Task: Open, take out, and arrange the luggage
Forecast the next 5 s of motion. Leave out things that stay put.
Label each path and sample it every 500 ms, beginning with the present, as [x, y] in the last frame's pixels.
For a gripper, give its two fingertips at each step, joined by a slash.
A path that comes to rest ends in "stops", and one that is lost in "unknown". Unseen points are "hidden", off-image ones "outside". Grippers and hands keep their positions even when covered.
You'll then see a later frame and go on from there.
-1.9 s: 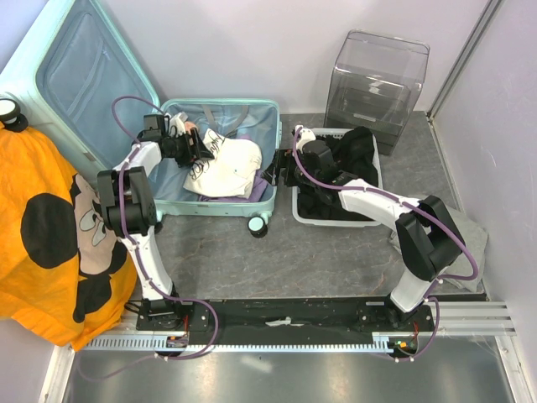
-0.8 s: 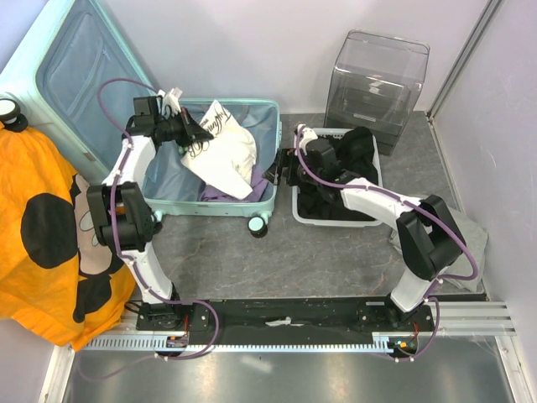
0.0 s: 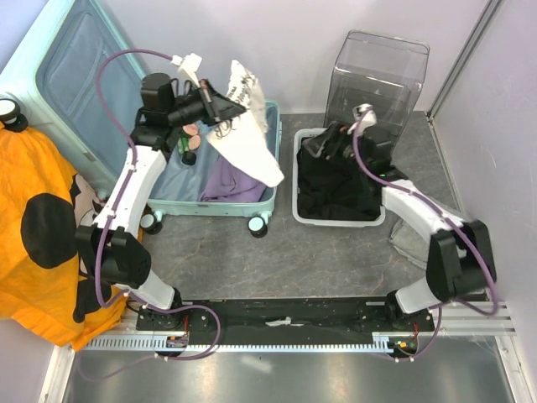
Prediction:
cream printed shirt: [245, 128] [302, 142] [330, 161] [342, 173] [339, 173] [337, 173] stops
robot's left gripper: [245, 108]/[245, 108] [327, 118]/[327, 118] [362, 131]/[362, 131] [323, 162]/[323, 162] [316, 164]/[323, 163] [273, 138]/[289, 136] [209, 138]/[228, 136] [204, 150]/[224, 147] [203, 150]/[223, 148] [207, 154]/[226, 152] [185, 152]/[205, 148]
robot's right gripper: [305, 143]/[323, 147] [364, 119]/[393, 127] [366, 124]/[396, 132] [359, 128]/[387, 135] [340, 146]/[366, 150] [324, 155]/[343, 157] [311, 179]/[327, 180] [316, 156]/[335, 156] [310, 155]/[323, 155] [304, 139]/[327, 139] [233, 150]/[256, 144]

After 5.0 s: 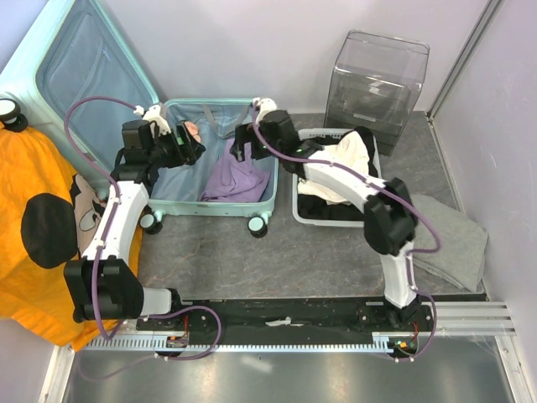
purple garment: [236, 174] [236, 174] [236, 173] [236, 170] [245, 159] [273, 148] [302, 140] [322, 141] [324, 153] [310, 163] [295, 172]
robot's left gripper: [185, 152]/[204, 148] [180, 150]/[200, 145] [182, 150]/[202, 146] [183, 149]/[203, 146] [187, 150]/[206, 147] [193, 150]/[211, 146] [201, 152]/[217, 149] [209, 153]/[225, 151] [215, 154]/[231, 153] stops
robot's right gripper: [233, 150]/[256, 144] [233, 170]/[255, 166] [232, 171]/[249, 169] [238, 162]/[238, 162] [240, 139]/[241, 139] [269, 129]/[269, 129] [307, 117]/[307, 117] [328, 114]/[328, 114] [315, 126]/[315, 126] [291, 144]/[291, 144] [292, 141]/[310, 142]

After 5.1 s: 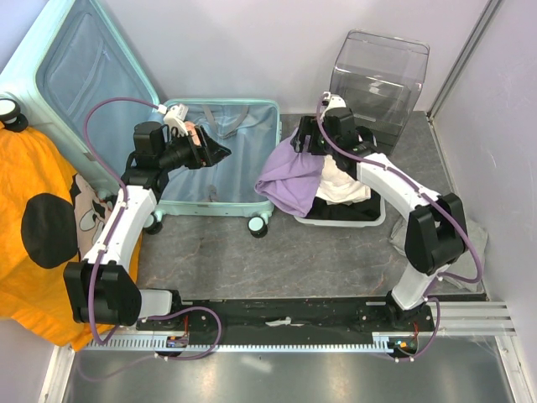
robot's left gripper: [214, 152]/[230, 151] [214, 153]/[230, 151] [214, 153]/[229, 151] [214, 153]/[230, 152] [215, 154]/[230, 152] [216, 155]/[231, 152] [217, 155]/[231, 152] [219, 157]/[233, 154] [221, 158]/[235, 155] stops
robot's right gripper: [293, 142]/[315, 143] [306, 152]/[331, 153] [303, 160]/[325, 164] [308, 165]/[315, 167] [309, 161]/[310, 161] [304, 179]/[305, 180] [305, 186]/[307, 187] [304, 182]/[328, 187] [309, 166]/[328, 174] [308, 175]/[325, 186] [308, 173]/[318, 181]

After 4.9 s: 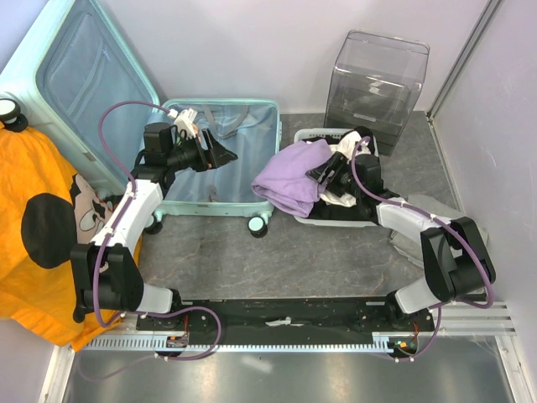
purple garment: [291, 176] [290, 175] [289, 175] [289, 175] [293, 175] [293, 175] [293, 175] [294, 175] [294, 175] [294, 170] [315, 142]
robot's left gripper: [223, 159]/[237, 156] [224, 160]/[237, 157] [228, 161]/[241, 159] [247, 175]/[258, 170] [249, 182]/[259, 176] [247, 187]/[257, 180] [248, 186]/[257, 179] [250, 185]/[259, 179] [261, 191]/[266, 187] [265, 177]/[265, 177] [283, 143]/[283, 143]
robot's right gripper: [308, 174]/[319, 182] [302, 169]/[313, 174] [297, 169]/[314, 173] [304, 166]/[329, 169] [301, 187]/[324, 193] [294, 193]/[314, 200] [293, 195]/[308, 202] [296, 194]/[305, 198] [297, 194]/[305, 197] [302, 185]/[303, 185] [331, 129]/[331, 130]

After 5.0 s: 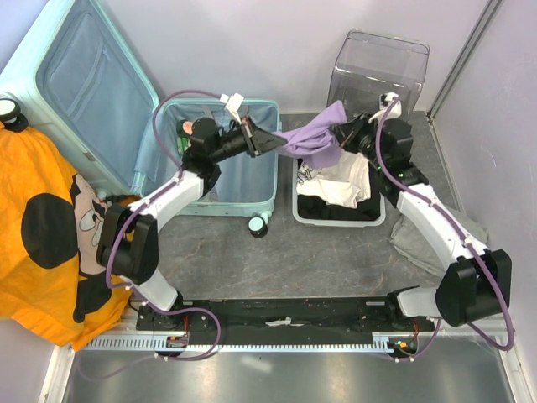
purple garment: [317, 139] [339, 126] [343, 125] [339, 148] [338, 160] [334, 166] [333, 167] [335, 169] [339, 171] stops
robot's left gripper: [286, 141]/[286, 141] [314, 121]/[314, 121] [316, 121]/[316, 121] [311, 156]/[311, 156] [307, 176]/[308, 176] [283, 173]/[298, 175] [225, 159]/[242, 157] [208, 167]/[227, 165] [206, 170]/[226, 168] stops
robot's right gripper: [333, 127]/[333, 128] [363, 104]/[363, 104] [367, 103]/[367, 103] [365, 148]/[365, 148] [367, 170]/[371, 173] [384, 149]/[401, 159] [316, 131]/[337, 133] [319, 176]/[340, 180] [322, 176]/[343, 179] [318, 187]/[327, 187] [312, 190]/[331, 190]

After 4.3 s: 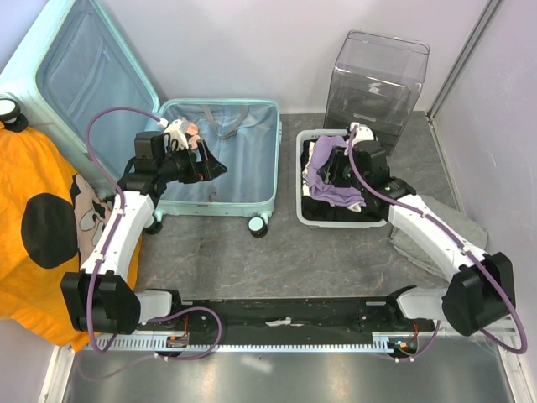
cream printed shirt: [338, 173] [338, 173] [338, 173] [338, 173] [338, 173] [336, 175] [333, 179] [331, 183] [333, 188] [336, 192] [337, 193]
purple garment: [339, 171] [339, 172] [339, 172] [339, 172] [338, 172] [335, 173] [332, 178] [329, 183] [330, 188] [334, 192] [335, 194]
white plastic basket: [342, 179] [342, 179] [342, 179] [342, 179] [342, 179] [338, 181] [334, 185] [329, 190] [331, 194] [336, 198] [337, 200]
black garment: [343, 179] [343, 179] [343, 179] [343, 179] [343, 179] [339, 181] [334, 185] [330, 191] [332, 195] [336, 199] [337, 201]
robot's left gripper: [206, 171]/[225, 169] [202, 170]/[223, 168] [197, 171]/[219, 169] [195, 167]/[217, 167] stops
robot's right gripper: [319, 172]/[330, 172] [313, 193]/[324, 194] [317, 157]/[343, 157] [364, 140]/[389, 148] [364, 157]/[384, 165] [372, 163]/[382, 167] [365, 182]/[381, 190] [377, 157]/[398, 169] [372, 164]/[384, 171] [385, 182]/[393, 188] [402, 155]/[423, 169]

